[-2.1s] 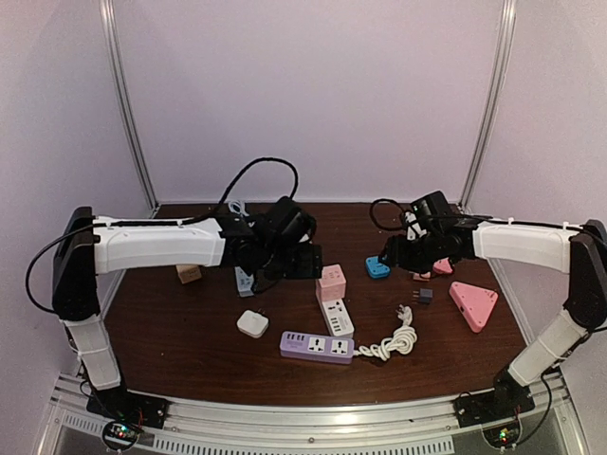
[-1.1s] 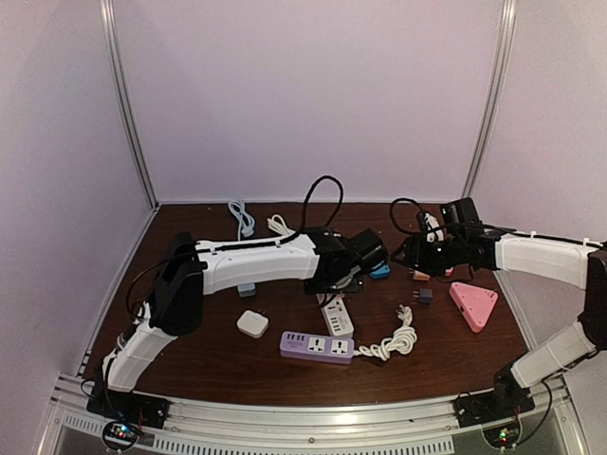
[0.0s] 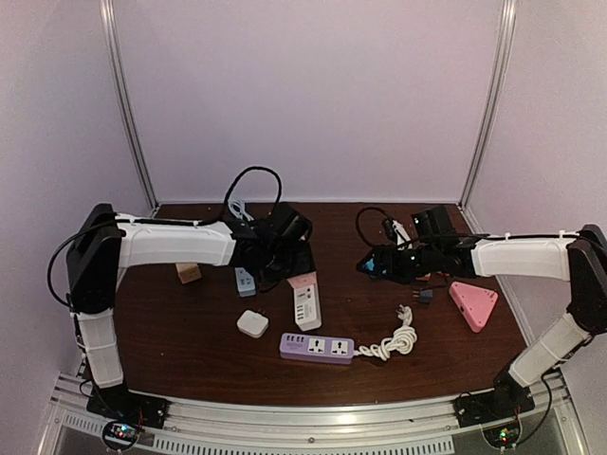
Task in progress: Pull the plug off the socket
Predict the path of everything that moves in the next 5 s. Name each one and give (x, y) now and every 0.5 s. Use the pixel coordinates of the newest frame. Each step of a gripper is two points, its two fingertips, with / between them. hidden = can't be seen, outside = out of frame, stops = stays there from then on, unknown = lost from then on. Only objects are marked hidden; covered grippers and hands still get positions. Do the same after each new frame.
pink cube plug adapter: (301, 273) (314, 268) (318, 264) (315, 263) (303, 255) (275, 254) (217, 272) (196, 290) (200, 301) (207, 305) (212, 303)
white power strip: (305, 300) (320, 296) (326, 293) (328, 292) (332, 288) (333, 285) (326, 285) (325, 290) (327, 295) (333, 296) (333, 296)
robot's left gripper: (289, 269)/(312, 262) (301, 265)/(321, 254) (306, 262)/(325, 250) (301, 263)/(320, 251) (293, 252)/(310, 239) (267, 251)/(286, 239) (200, 271)/(220, 260) (181, 288)/(201, 278) (192, 304)/(209, 293) (203, 307)/(218, 295) (206, 306)/(221, 294)
robot's right gripper: (356, 268)/(375, 274) (327, 278)/(346, 283) (321, 289)/(336, 293) (323, 287)/(331, 290) (329, 286)/(338, 290) (329, 284)/(338, 287) (322, 283)/(330, 286) (318, 285)/(331, 290) (318, 282)/(335, 289) (324, 273)/(345, 280) (328, 266)/(351, 273)

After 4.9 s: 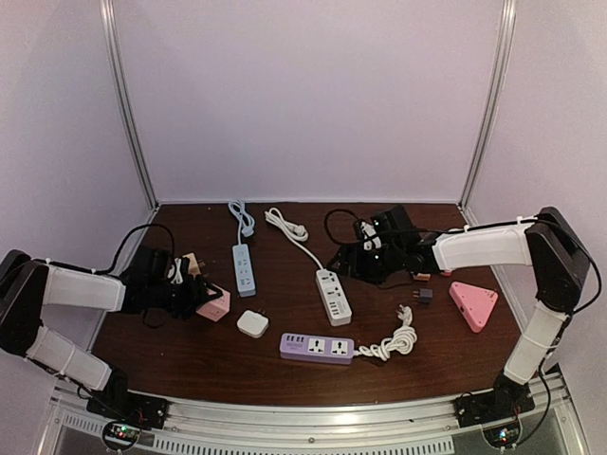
pink cube plug adapter: (212, 302) (207, 306) (199, 310) (187, 313) stops
robot's left gripper: (207, 305)/(221, 294) (197, 310)/(219, 296) (185, 311)/(209, 299) (173, 303)/(199, 293) (170, 291)/(197, 280) (172, 253)/(203, 246) (153, 230)/(186, 225) (144, 241)/(176, 240) (134, 248)/(167, 246) (125, 254)/(158, 253) (131, 253)/(164, 253)
robot's right gripper: (328, 267)/(351, 274) (329, 264)/(352, 272) (329, 262)/(353, 268) (328, 259)/(352, 266) (332, 254)/(359, 261) (370, 226)/(402, 231) (440, 227)/(473, 234) (470, 238)/(501, 248) (468, 242)/(499, 248) (463, 243)/(495, 247) (463, 242)/(494, 245)

